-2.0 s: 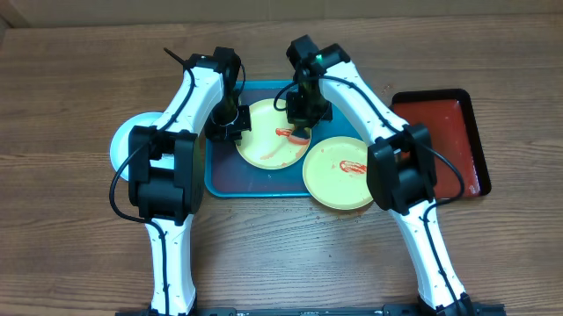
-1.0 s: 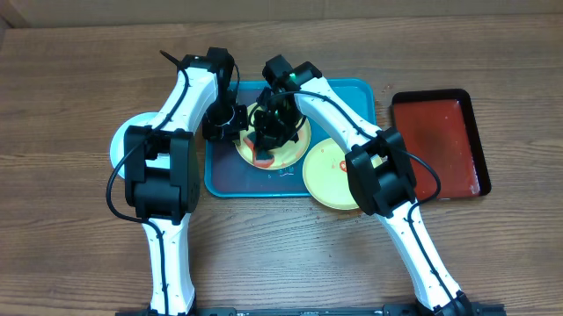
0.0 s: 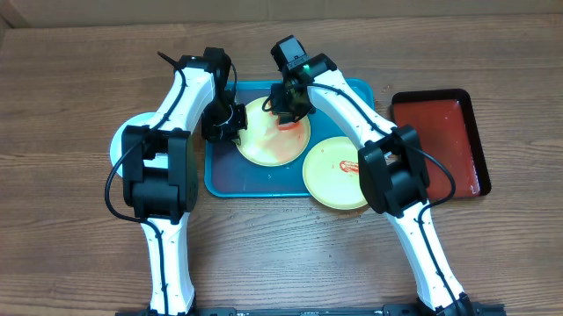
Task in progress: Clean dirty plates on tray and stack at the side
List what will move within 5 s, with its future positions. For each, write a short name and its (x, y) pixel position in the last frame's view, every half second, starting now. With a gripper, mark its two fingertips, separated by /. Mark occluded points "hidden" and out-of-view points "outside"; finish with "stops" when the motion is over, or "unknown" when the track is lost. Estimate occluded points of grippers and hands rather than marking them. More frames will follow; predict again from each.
yellow plate: (273, 132) (273, 133) (273, 131) (273, 131) (267, 128) (260, 125) (252, 116) (244, 103) (248, 90) (254, 106) (225, 126)
red and dark green sponge: (289, 118) (255, 146) (292, 134) (282, 120) (306, 97) (341, 72) (371, 59) (398, 56) (405, 55) stops
robot's left gripper: (239, 144)/(239, 144) (238, 144)/(238, 144) (238, 143)/(238, 143) (239, 143)/(239, 143) (239, 142)/(240, 142) (233, 138)/(233, 138) (217, 111)/(217, 111) (222, 103)/(223, 103) (230, 86)/(230, 86) (230, 100)/(230, 100) (193, 117)/(193, 117)
robot's right gripper: (283, 112)/(283, 112) (255, 150)/(255, 150) (305, 132)/(305, 132) (279, 111)/(279, 111) (263, 143)/(263, 143) (320, 90)/(320, 90) (397, 53)/(397, 53) (406, 54)/(406, 54) stops

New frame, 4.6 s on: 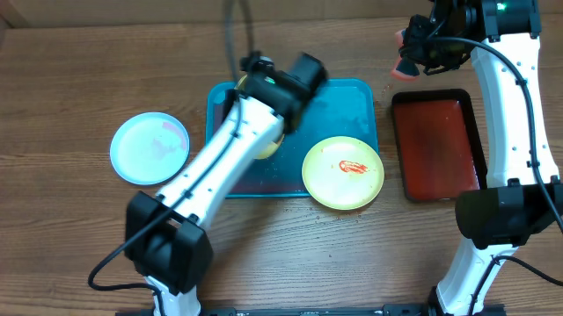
yellow plate: (258, 117) (216, 129) (175, 140) (150, 147) stops
yellow plate: (343, 173) (343, 173) (343, 173) (343, 173) (343, 173) (343, 173) (333, 167) (317, 157) (302, 148) (290, 143) (290, 143)
red and dark green sponge: (405, 55) (405, 55) (405, 55) (405, 55) (405, 55) (405, 56) (403, 58) (400, 59) (389, 64) (345, 83) (312, 132)
robot's left gripper: (227, 109)/(228, 109) (172, 120)/(172, 120) (112, 160)/(113, 160) (118, 168)/(132, 155) (240, 108)/(267, 107) (299, 163)/(323, 167) (303, 166)/(316, 169) (304, 163)/(304, 163) (264, 143)/(265, 143) (254, 140)/(254, 140) (253, 140)/(254, 140)
robot's right gripper: (407, 55)/(407, 55) (407, 55)/(407, 56) (407, 55)/(407, 55) (407, 55)/(407, 55) (407, 55)/(407, 55) (407, 57)/(407, 57) (407, 57)/(407, 57) (407, 58)/(407, 58) (390, 61)/(390, 61) (345, 81)/(345, 81) (313, 128)/(313, 128)

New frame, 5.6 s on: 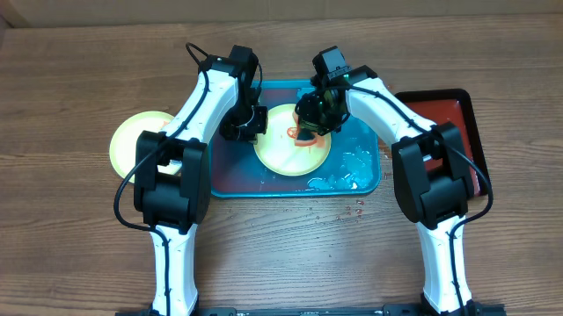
yellow plate: (292, 140) (296, 138) (299, 137) (299, 135) (296, 134) (296, 131) (296, 127) (296, 128) (279, 120) (263, 110) (262, 99)
red and dark green sponge: (304, 130) (311, 129) (318, 128) (305, 138) (293, 149) (321, 135) (317, 128) (300, 130) (348, 100) (402, 69) (407, 70)
robot's left gripper: (256, 143)/(256, 143) (260, 145)/(260, 145) (263, 144)/(263, 144) (258, 143)/(259, 143) (257, 140)/(258, 140) (251, 137)/(261, 136) (260, 133)/(261, 133) (261, 131)/(261, 131) (246, 129)/(247, 129) (227, 105)/(227, 105) (246, 89)/(246, 89)
robot's right gripper: (302, 128)/(302, 128) (274, 158)/(274, 158) (335, 141)/(336, 141) (289, 131)/(289, 131) (297, 156)/(297, 156) (329, 128)/(329, 128) (326, 126)/(326, 126) (294, 129)/(295, 129) (360, 83)/(360, 83) (406, 69)/(406, 69) (409, 70)/(409, 70)

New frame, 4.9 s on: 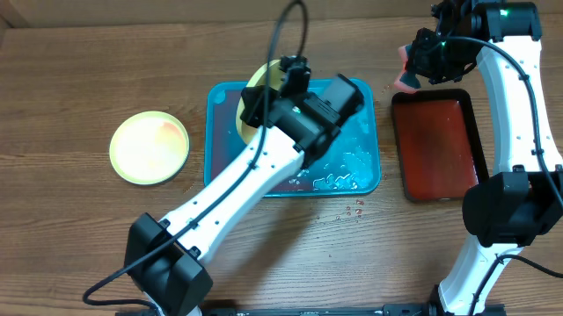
yellow plate: (263, 103) (261, 87) (247, 100) (197, 114) (150, 139) (150, 147) stops
red and dark green sponge: (407, 69) (407, 70) (408, 71) (408, 72) (408, 72) (416, 77) (439, 89) (438, 130) (428, 139) stops
robot's left gripper: (242, 93)/(242, 93) (244, 81)/(244, 81) (256, 110)/(256, 110) (136, 119)/(136, 119) (120, 163)/(121, 163) (112, 180)/(127, 164) (114, 142)/(140, 125) (179, 110)/(221, 103) (187, 108)/(229, 103) stops
robot's right gripper: (408, 69)/(409, 70) (409, 70)/(410, 70) (410, 71)/(410, 71) (410, 72)/(410, 72) (410, 72)/(410, 72) (410, 73)/(410, 73) (443, 83)/(444, 83) (435, 129)/(438, 129) (415, 128)/(458, 126) (485, 35)/(556, 33) (507, 56)/outside

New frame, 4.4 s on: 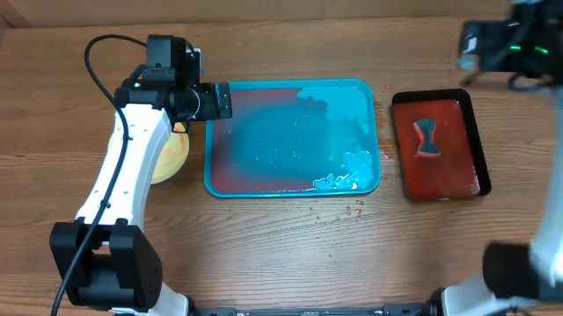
robot's left gripper: (187, 108)/(229, 103) (187, 108)/(229, 103) (187, 108)/(229, 103) (187, 108)/(229, 103) (187, 108)/(229, 103) (187, 108)/(229, 103) (187, 108)/(229, 103) (186, 108)/(227, 103) (160, 96)/(211, 97) (177, 160)/(225, 176) (180, 181)/(225, 196)
robot's right gripper: (470, 42)/(535, 40) (511, 48)/outside (478, 45)/(554, 40) (430, 141)/(489, 133) (413, 174)/(464, 167) (403, 180)/(449, 174) stops

